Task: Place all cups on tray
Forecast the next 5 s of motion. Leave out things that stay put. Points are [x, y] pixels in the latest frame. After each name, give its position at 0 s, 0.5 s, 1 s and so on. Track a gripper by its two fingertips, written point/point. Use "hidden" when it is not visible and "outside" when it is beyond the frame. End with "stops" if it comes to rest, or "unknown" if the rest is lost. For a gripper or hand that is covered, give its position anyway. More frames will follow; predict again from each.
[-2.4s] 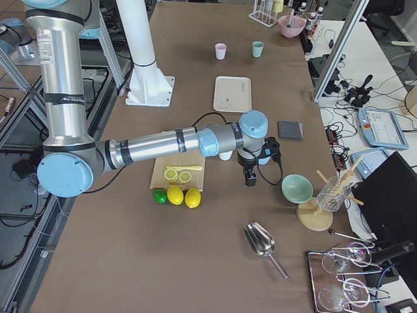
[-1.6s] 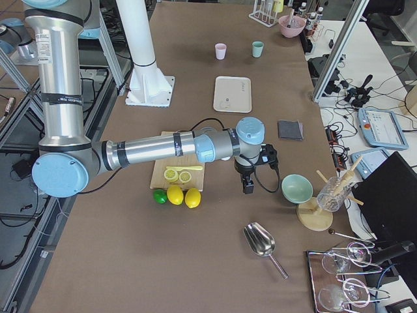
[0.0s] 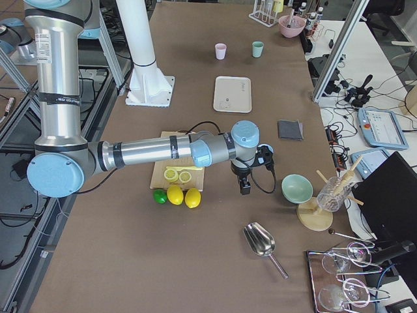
cream cup: hidden [225, 151] [225, 149] [224, 146] [225, 128] [227, 100] [227, 97] stops
pink cup: [220, 51] [220, 51] [220, 51] [220, 51] [220, 51] [220, 51] [221, 52] [223, 52] [224, 53] [229, 61] [234, 70]
robot's left gripper: outside outside outside outside [228, 5]/[229, 9] [226, 19]/[228, 23] [223, 32]/[224, 37] [221, 41]/[222, 46] [222, 46]/[222, 46] [229, 53]/[229, 53] [232, 64]/[232, 65]
robot's right gripper: [237, 172]/[243, 191] [235, 159]/[238, 174] [227, 148]/[229, 162] [223, 151]/[224, 158] [229, 133]/[229, 134] [230, 107]/[230, 108] [225, 101]/[225, 102] [229, 98]/[229, 103] [245, 105]/[246, 119] [256, 131]/[260, 146] [263, 148]/[267, 163]

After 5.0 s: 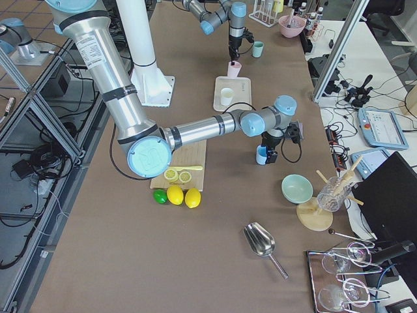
blue cup: [264, 154] [264, 154] [262, 147] [256, 124] [249, 101] [247, 96] [246, 97] [244, 98] hidden hidden hidden
green cup: [257, 49] [257, 49] [257, 49] [257, 49] [257, 49] [258, 51] [259, 53] [259, 55] [253, 64] [247, 74] [243, 80]
robot's left gripper: [232, 63]/[232, 64] [227, 67]/[229, 70] [231, 48]/[235, 55] [242, 30]/[243, 38] [254, 28]/[255, 35] [257, 34]/[258, 41] [256, 43]/[256, 46] [258, 49]/[258, 49] [246, 68]/[247, 68] [240, 71]/[242, 75] [244, 44]/[246, 51]
robot's right gripper: [263, 147]/[267, 162] [265, 151]/[268, 166] [261, 156]/[262, 159] [262, 131]/[262, 132] [250, 102]/[250, 102] [242, 100]/[242, 101] [250, 87]/[249, 99] [255, 98]/[255, 113] [257, 116]/[258, 131] [258, 119]/[259, 135] [258, 127]/[260, 144]

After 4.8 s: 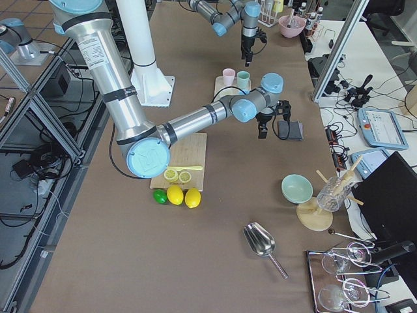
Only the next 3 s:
robot's left gripper: [243, 56]/[246, 63] [247, 25]/[247, 33] outside/[245, 5] outside stops
robot's right gripper: [259, 122]/[260, 138] [257, 141]/[260, 158] [254, 161]/[259, 179] [251, 172]/[256, 192] stops

